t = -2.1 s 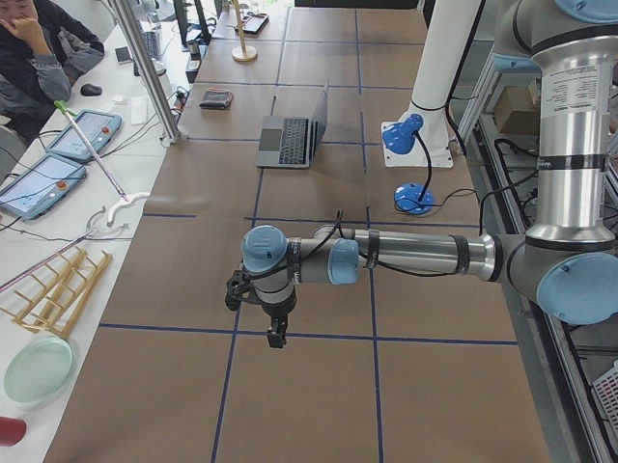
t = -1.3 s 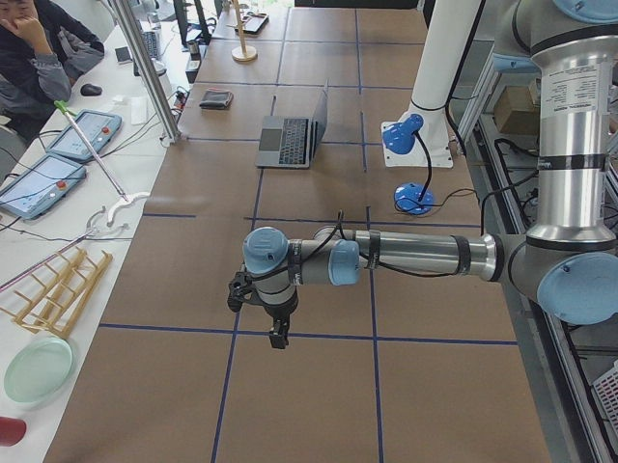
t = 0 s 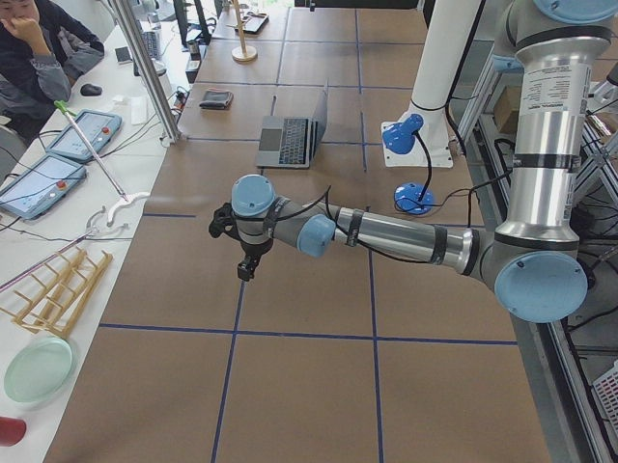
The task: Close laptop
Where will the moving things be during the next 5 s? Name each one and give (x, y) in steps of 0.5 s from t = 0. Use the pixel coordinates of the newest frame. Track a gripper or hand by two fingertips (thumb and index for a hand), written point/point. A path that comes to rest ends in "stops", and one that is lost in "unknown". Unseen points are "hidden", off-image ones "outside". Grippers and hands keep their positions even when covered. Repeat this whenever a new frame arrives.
human hand: (14, 31)/(2, 20) (14, 31)/(2, 20) (14, 31)/(2, 20) (14, 31)/(2, 20) (14, 31)/(2, 20) (14, 31)/(3, 20) (14, 31)/(3, 20) (14, 31)/(3, 20) (15, 30)/(7, 18) (18, 27)/(23, 10) (20, 25)/(30, 6)
robot's left gripper: (250, 277)/(266, 249) (274, 247)/(285, 221) (298, 211)/(304, 187) (322, 185)/(325, 161) (332, 173)/(335, 151) (343, 153)/(344, 144) (346, 137)/(346, 137) (340, 131)/(340, 131) (328, 130)/(328, 130) (317, 127)/(317, 127) (308, 130)/(308, 129)
robot's right gripper: (311, 14)/(307, 10) (313, 30)/(310, 29) (320, 42)/(317, 43) (329, 56)/(327, 57) (341, 74)/(339, 75) (342, 85)/(342, 85) (339, 92)/(339, 92) (331, 93)/(331, 93) (322, 94)/(322, 94) (318, 92)/(318, 92) (311, 91)/(311, 91)

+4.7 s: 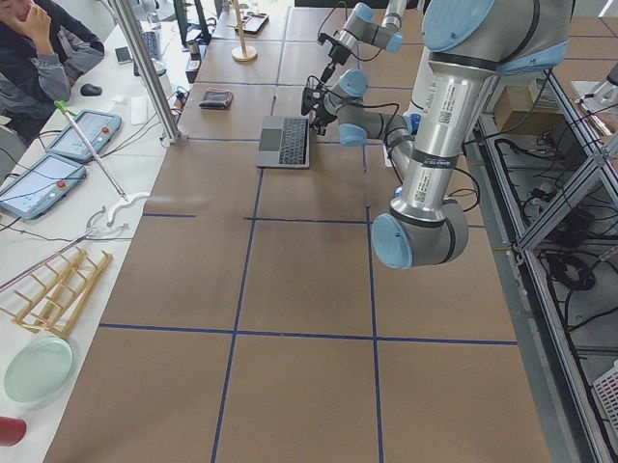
human hand: (19, 25)/(30, 6) (20, 26)/(31, 6) (20, 26)/(32, 6) (20, 26)/(32, 4) (20, 25)/(32, 3) (21, 25)/(31, 5) (24, 24)/(28, 11) (24, 24)/(27, 11) (26, 27)/(27, 13) (28, 29)/(27, 16) (31, 29)/(31, 16)
robot's left gripper: (313, 128)/(313, 128) (304, 131)/(304, 131) (299, 133)/(299, 133) (291, 137)/(291, 137) (284, 144)/(284, 143) (278, 155)/(278, 155) (277, 158)/(277, 158) (282, 166)/(282, 154) (288, 170)/(291, 154) (280, 200)/(289, 182) (265, 259)/(278, 236)
robot's right gripper: (315, 91)/(315, 91) (308, 91)/(308, 91) (299, 94)/(299, 94) (289, 97)/(289, 97) (282, 104)/(282, 104) (276, 115)/(276, 115) (276, 119)/(276, 118) (277, 114)/(282, 109) (288, 94)/(292, 84) (297, 62)/(296, 51) (305, 26)/(301, 17)

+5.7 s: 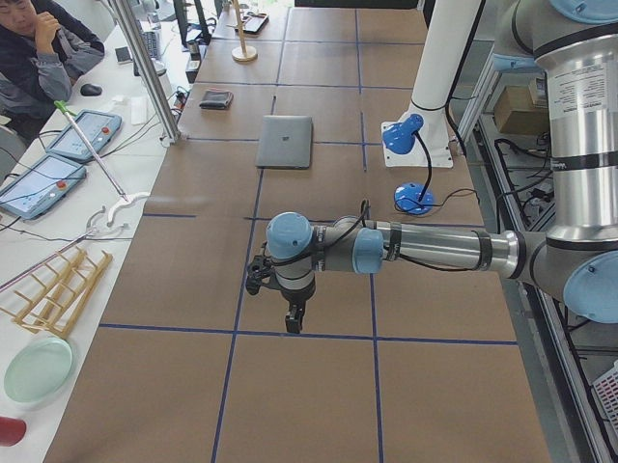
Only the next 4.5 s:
human hand: (37, 27)/(39, 15) (32, 26)/(35, 14) (28, 25)/(30, 14) (26, 25)/(25, 14) (28, 25)/(27, 13) (30, 24)/(30, 12) stops
robot's left gripper: (296, 327)/(304, 295) (306, 328)/(312, 294) (310, 334)/(315, 299) stops

